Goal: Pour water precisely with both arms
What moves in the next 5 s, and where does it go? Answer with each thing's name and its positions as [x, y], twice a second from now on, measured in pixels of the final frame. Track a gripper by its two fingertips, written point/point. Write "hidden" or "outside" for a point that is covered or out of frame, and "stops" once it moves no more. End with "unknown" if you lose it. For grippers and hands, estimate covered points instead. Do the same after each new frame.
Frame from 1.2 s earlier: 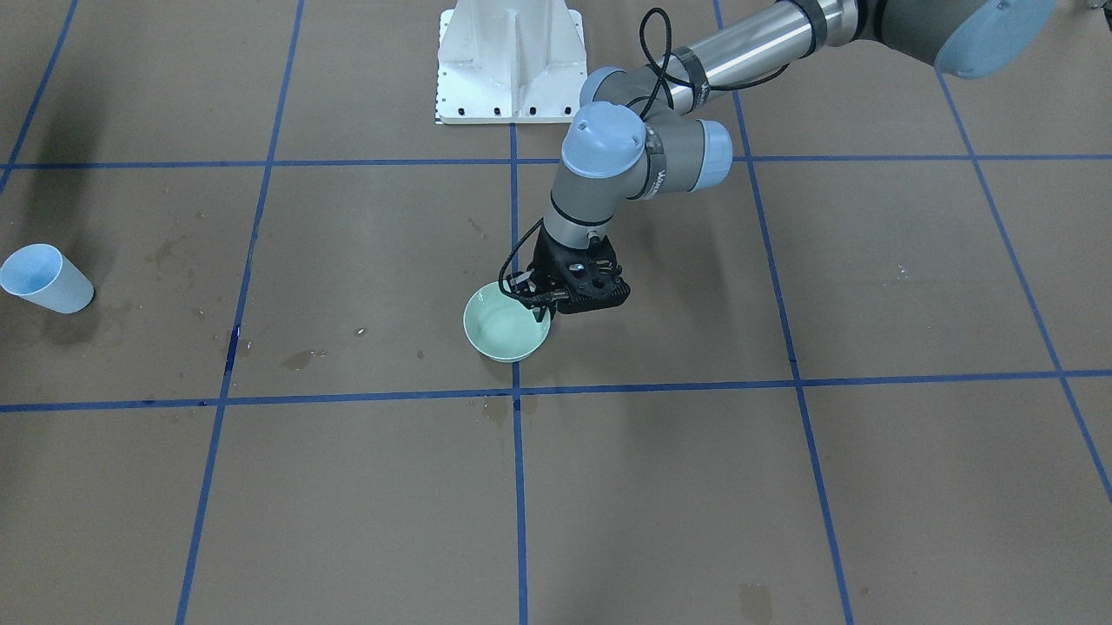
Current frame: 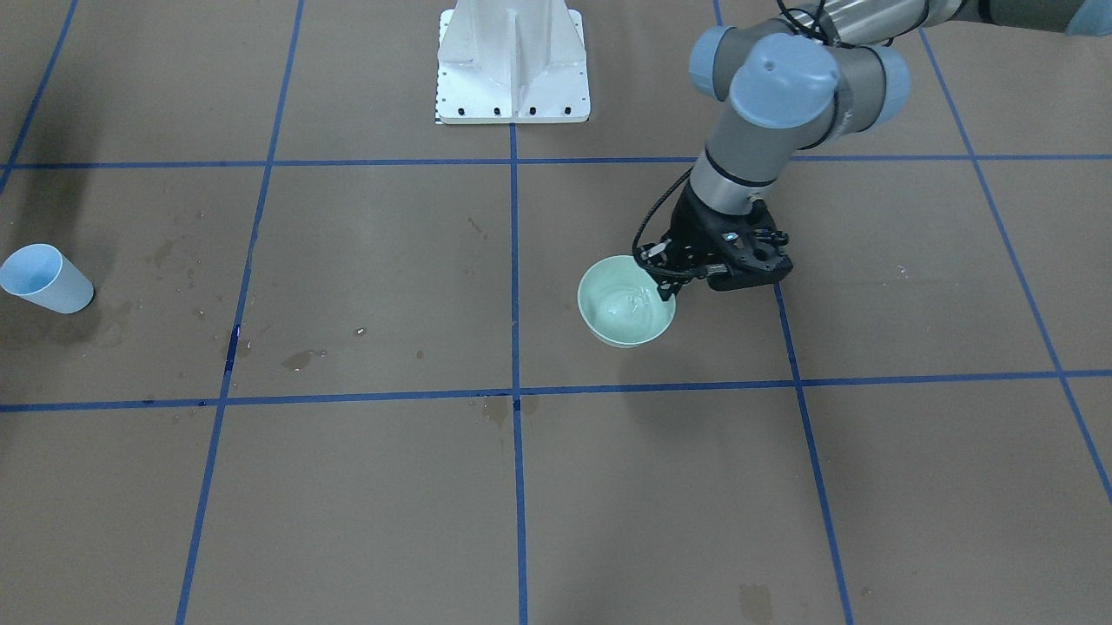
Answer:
mint green bowl: [625, 302] [716, 300] [807, 298] [854, 298] stops
robot's left gripper: [660, 296]/[659, 296] [809, 305]/[808, 305] [871, 300]/[870, 300] [891, 295]/[890, 295] [896, 296]/[891, 296] [938, 293]/[894, 294] [1053, 287]/[993, 285] outside outside stops

